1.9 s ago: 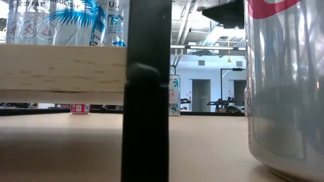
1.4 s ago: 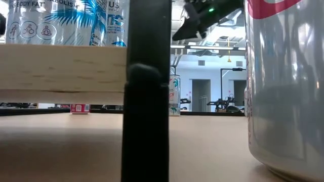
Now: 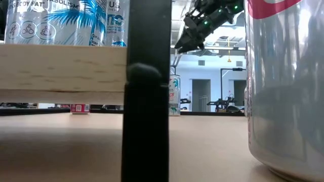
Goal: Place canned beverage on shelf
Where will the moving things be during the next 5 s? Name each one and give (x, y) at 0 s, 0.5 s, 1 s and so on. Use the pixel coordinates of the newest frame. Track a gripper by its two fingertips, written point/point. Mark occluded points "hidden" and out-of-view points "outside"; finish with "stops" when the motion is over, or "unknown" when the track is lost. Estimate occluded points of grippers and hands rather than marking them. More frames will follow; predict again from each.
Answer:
robot's right gripper: (175, 50)/(179, 54) (170, 64)/(174, 68) (167, 63)/(173, 68) (169, 64)/(176, 70) (168, 72)/(176, 76) (167, 73)/(175, 77) (168, 71)/(174, 74) (174, 74)/(180, 77) (174, 75)/(181, 77) (171, 77)/(177, 80) (174, 79)/(179, 81)

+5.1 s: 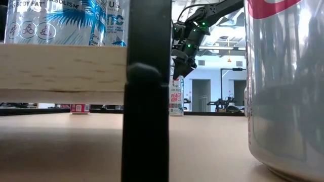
white Celsius Peach Vibe can: (176, 96) hidden hidden hidden hidden (7, 18) hidden hidden hidden hidden hidden
robot's left gripper: (57, 22)/(57, 22) (57, 21)/(57, 21) (63, 24)/(63, 24) (70, 30)/(70, 30) (70, 30)/(70, 30) (70, 30)/(70, 30) (70, 29)/(70, 29) (70, 29)/(70, 29) (66, 26)/(66, 26) outside outside
robot's right gripper: (174, 79)/(179, 81) (162, 49)/(166, 52) outside outside outside outside outside outside outside outside (220, 11)/(217, 13)

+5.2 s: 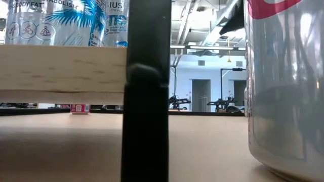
robot's left gripper: outside outside outside outside outside (100, 2)/outside (98, 2)/outside outside (81, 4)/outside (80, 7)/outside (80, 7)/outside
robot's right gripper: (220, 33)/(219, 35) (232, 57)/(230, 58) (229, 47)/(227, 48) (230, 49)/(228, 50) (231, 51)/(230, 52) (232, 51)/(230, 52) (232, 51)/(230, 52) (232, 51)/(230, 52) (231, 56)/(229, 57) stops

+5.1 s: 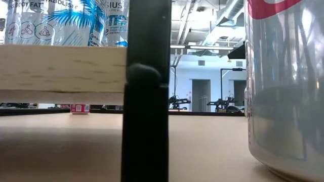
robot's left gripper: (82, 8)/outside (86, 10)/outside outside outside outside outside outside outside outside stops
robot's right gripper: (229, 55)/(227, 56) (229, 54)/(227, 56) (229, 54)/(227, 56) (240, 34)/(237, 40) outside outside outside outside outside stops

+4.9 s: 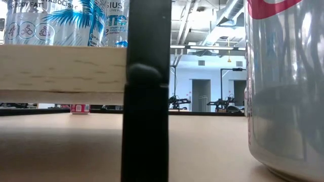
white Celsius Peach Vibe can: hidden hidden hidden hidden hidden (219, 73) (212, 74) (209, 73) (206, 73) (201, 81) (196, 89)
robot's right gripper: outside outside outside outside (263, 37)/(262, 44) (223, 52)/(228, 58) (218, 53)/(223, 59) (211, 52)/(217, 59) (201, 50)/(207, 57) (192, 66)/(199, 71) (189, 67)/(195, 72)

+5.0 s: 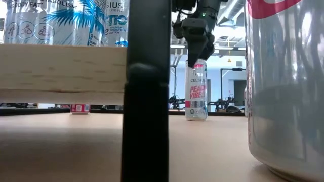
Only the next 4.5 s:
white Celsius Peach Vibe can: (196, 89) (196, 89) (196, 89) (196, 89) (196, 89) (196, 89) (196, 89) (196, 89) (196, 89) (171, 47)
robot's left gripper: outside outside outside (162, 0)/outside (192, 34)/(196, 28) (203, 46)/(210, 36) (201, 52)/(209, 46) (199, 69)/(207, 64) (202, 70)/(207, 65) (179, 27)/(178, 23)
robot's right gripper: (189, 67)/(195, 72) (193, 55)/(199, 62) (202, 14)/(206, 24) (227, 28)/(227, 40) (243, 39)/(236, 51) (256, 45)/(243, 55) (257, 47)/(244, 56) (255, 46)/(244, 56) (247, 49)/(241, 59) (238, 52)/(240, 66)

